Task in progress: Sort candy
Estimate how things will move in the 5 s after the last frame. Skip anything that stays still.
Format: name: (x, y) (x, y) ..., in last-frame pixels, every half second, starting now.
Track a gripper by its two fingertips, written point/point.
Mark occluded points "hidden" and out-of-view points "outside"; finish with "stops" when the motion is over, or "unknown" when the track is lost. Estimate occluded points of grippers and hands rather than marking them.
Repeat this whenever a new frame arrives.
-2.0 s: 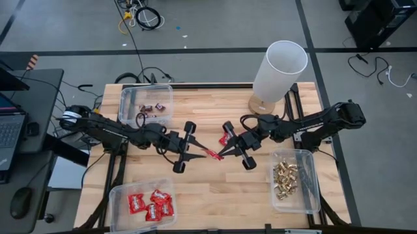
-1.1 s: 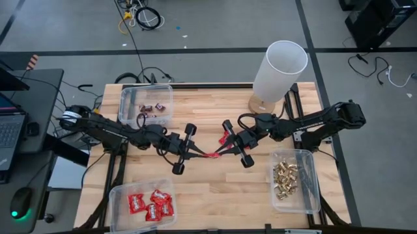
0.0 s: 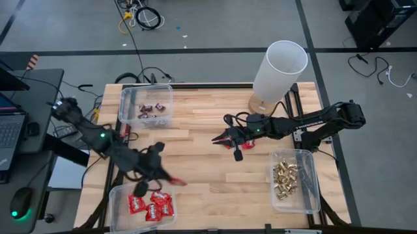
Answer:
red candy packet: (177, 181) (163, 190) (150, 198) (147, 202) stops
robot's left gripper: (173, 177)/(173, 177) (145, 193)/(145, 193) (141, 197)/(141, 197) (140, 192)/(141, 194) (144, 193)/(145, 197) (168, 161)/(168, 166) (169, 142)/(170, 146) stops
robot's right gripper: (213, 143)/(212, 141) (213, 143)/(212, 141) (213, 143)/(212, 142) (213, 144)/(212, 143) (213, 137)/(213, 136) (227, 136)/(227, 135) (232, 141)/(233, 139) (232, 141)/(232, 137) (228, 145)/(229, 140) (225, 148)/(226, 143) (226, 145)/(226, 145)

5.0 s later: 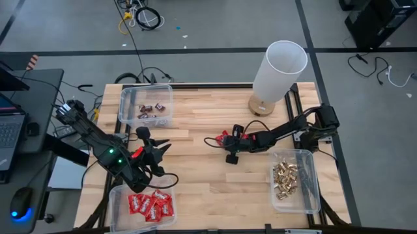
red candy packet: (223, 140) (223, 144) (223, 148) (223, 149) (224, 148) (224, 149) (222, 149) (218, 149) (213, 149) (211, 148) (210, 146)
robot's left gripper: (169, 139)/(171, 143) (170, 140)/(172, 144) (171, 141)/(172, 145) (171, 141)/(172, 145) (171, 141)/(172, 145) (178, 143)/(180, 147) (199, 154)/(199, 159) (199, 146)/(200, 150) (203, 147)/(204, 153) (205, 144)/(206, 151) (205, 145)/(206, 148)
robot's right gripper: (226, 145)/(226, 145) (223, 149)/(223, 149) (228, 144)/(228, 143) (229, 149)/(230, 143) (230, 146)/(230, 146) (229, 146)/(229, 146) (228, 146)/(228, 146) (224, 147)/(224, 147) (219, 146)/(219, 146) stops

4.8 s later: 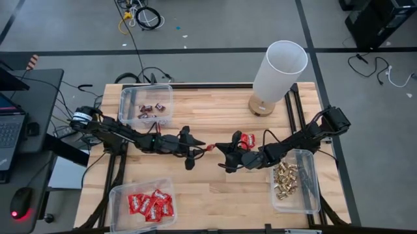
red candy packet: (210, 148) (210, 143) (209, 142) (196, 152) (168, 178) (149, 190) (143, 199) (142, 199) (143, 198) (145, 199) (147, 199)
robot's left gripper: (205, 144)/(206, 150) (205, 143)/(205, 143) (203, 138)/(203, 138) (193, 150)/(193, 150) (168, 183)/(168, 183) (144, 189)/(144, 189) (137, 205)/(137, 205) (135, 198)/(135, 199) (134, 197)/(135, 197) (134, 196)/(135, 198) (138, 205)/(140, 210)
robot's right gripper: (216, 145)/(216, 145) (217, 143)/(217, 143) (217, 142)/(218, 141) (223, 132)/(224, 130) (222, 132)/(223, 130) (218, 134)/(219, 132) (217, 131)/(218, 129) (217, 132)/(218, 130) (217, 132)/(218, 130) (218, 132)/(218, 130) (221, 131)/(221, 129)

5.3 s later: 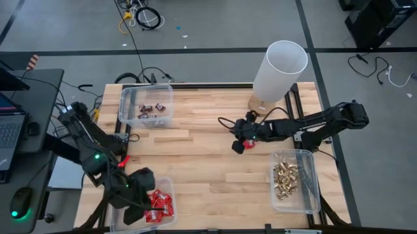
red candy packet: (248, 141) (248, 141) (248, 141) (248, 141) (248, 141) (248, 141) (248, 141) (241, 144) (230, 149) (219, 154) (218, 154)
robot's left gripper: (151, 204)/(151, 209) (172, 180)/(170, 186) (168, 158)/(167, 164) (164, 152)/(164, 158) (161, 146)/(161, 151) (160, 144)/(160, 149) (161, 142)/(161, 148) (161, 142)/(161, 147) (176, 151)/(176, 156) (202, 155)/(202, 160) (206, 151)/(206, 156)
robot's right gripper: (229, 131)/(230, 130) (240, 132)/(241, 130) (246, 146)/(246, 142) (244, 150)/(245, 143) (243, 148)/(243, 142) (244, 150)/(244, 143) (244, 147)/(244, 145) (239, 145)/(239, 145) (226, 145)/(226, 145) (223, 156)/(223, 156) (223, 159)/(223, 159)

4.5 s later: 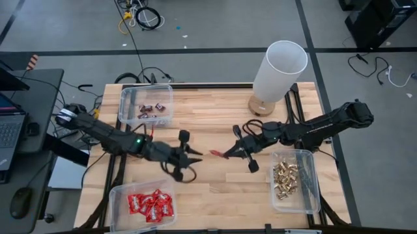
red candy packet: (219, 154) (218, 154) (218, 155) (218, 153) (218, 151) (218, 150) (217, 149) (214, 148) (199, 158) (185, 168) (163, 185)
robot's left gripper: (202, 155)/(202, 160) (206, 151)/(206, 156) (207, 148)/(207, 153) (208, 147)/(207, 152) (214, 144)/(214, 149) (214, 148)/(214, 153) (214, 149)/(214, 150) (214, 144)/(214, 144) (205, 137)/(205, 137) (186, 159)/(186, 159) (153, 193)/(153, 193)
robot's right gripper: (223, 156)/(223, 156) (223, 159)/(223, 159) (223, 157)/(223, 157) (222, 152)/(222, 152) (223, 155)/(223, 155) (221, 150)/(221, 150) (221, 150)/(221, 150) (220, 144)/(219, 141) (222, 136)/(222, 132) stops

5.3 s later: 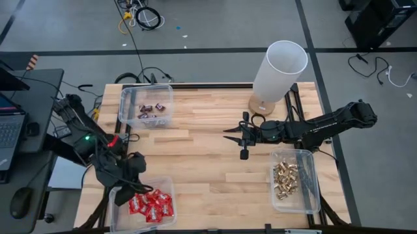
red candy packet: (149, 197) (137, 208) hidden hidden hidden hidden hidden (136, 220) stops
robot's left gripper: (146, 192)/(146, 192) (136, 198)/(136, 198) (136, 205)/(136, 206) (135, 206)/(135, 207) (134, 207)/(135, 208) (134, 207)/(135, 208) (134, 206)/(136, 209) (132, 206)/(135, 210) (145, 204)/(147, 208) (171, 161)/(171, 167) (170, 153)/(170, 157)
robot's right gripper: (223, 136)/(224, 132) (223, 137)/(223, 133) (222, 138)/(222, 134) (222, 138)/(222, 134) (222, 138)/(222, 134) (222, 138)/(222, 135) (222, 139)/(222, 135) (222, 137)/(223, 133) (227, 123)/(229, 120) (226, 127)/(227, 123) (227, 127)/(227, 124)

